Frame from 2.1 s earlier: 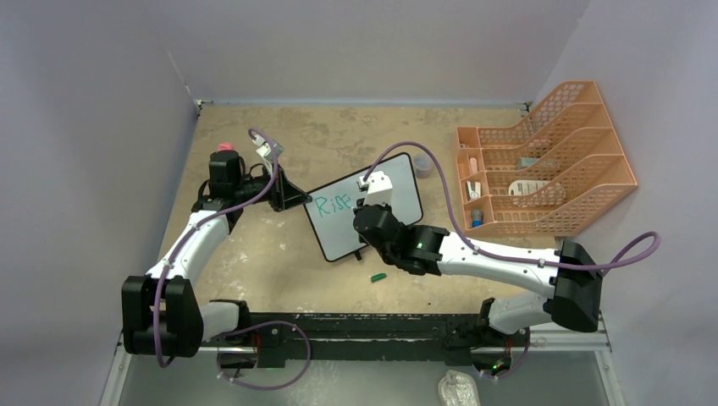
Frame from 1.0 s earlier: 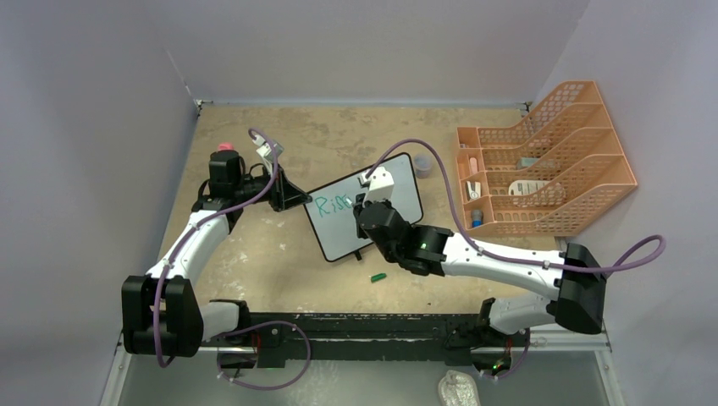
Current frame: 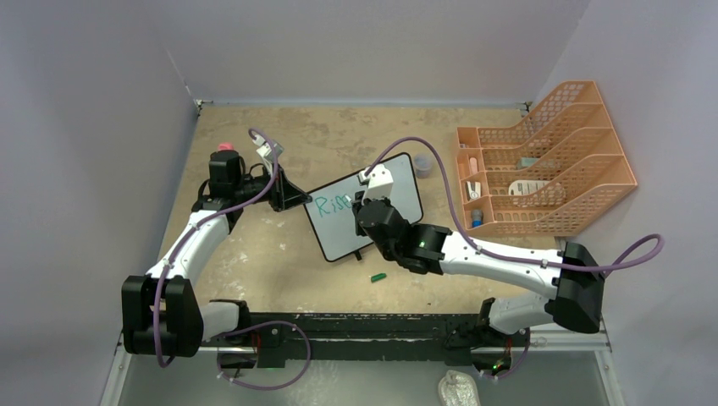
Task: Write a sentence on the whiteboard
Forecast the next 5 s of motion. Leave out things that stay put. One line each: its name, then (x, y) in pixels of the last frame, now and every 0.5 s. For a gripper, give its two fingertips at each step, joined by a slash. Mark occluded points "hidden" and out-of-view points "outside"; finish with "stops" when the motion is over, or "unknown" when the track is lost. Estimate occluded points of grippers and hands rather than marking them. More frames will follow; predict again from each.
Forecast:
green marker: (359, 204) (359, 204) (360, 205) (362, 205) (369, 200) (375, 199) (374, 201) (374, 203) (373, 205) stops
robot's right gripper: (356, 205)/(359, 204) (356, 204)/(359, 204) (357, 205)/(360, 205) (360, 207)/(363, 206) (366, 200)/(369, 200) (371, 200)/(374, 200) (369, 202)/(372, 202) (370, 205)/(373, 204) (370, 205)/(373, 205) (368, 209)/(371, 208) (368, 211)/(371, 210)

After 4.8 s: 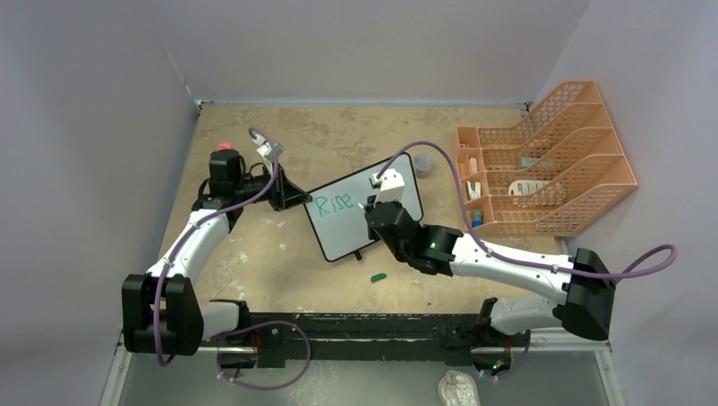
green marker: (370, 210) (371, 209) (370, 209) (373, 209) (376, 207) (383, 197) stops
robot's right gripper: (368, 212)/(371, 211) (368, 211)/(371, 210) (367, 210)/(370, 209) (369, 213)/(372, 212) (376, 205)/(379, 205) (382, 195)/(385, 195) (377, 195)/(380, 195) stops

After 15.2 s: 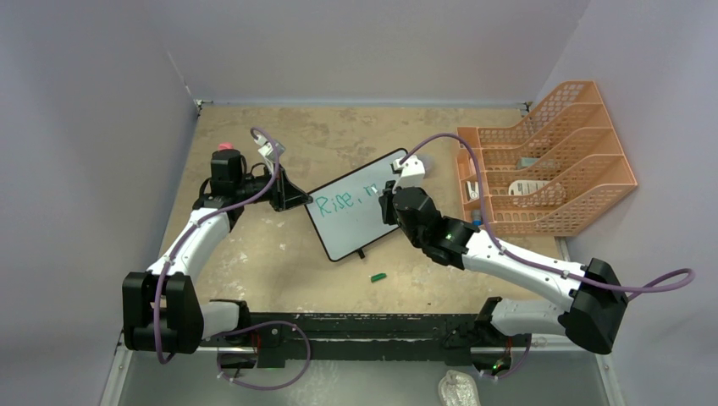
green marker: (385, 195) (385, 197) (387, 198) (389, 200) (393, 198) (396, 197) (399, 195) (396, 194) stops

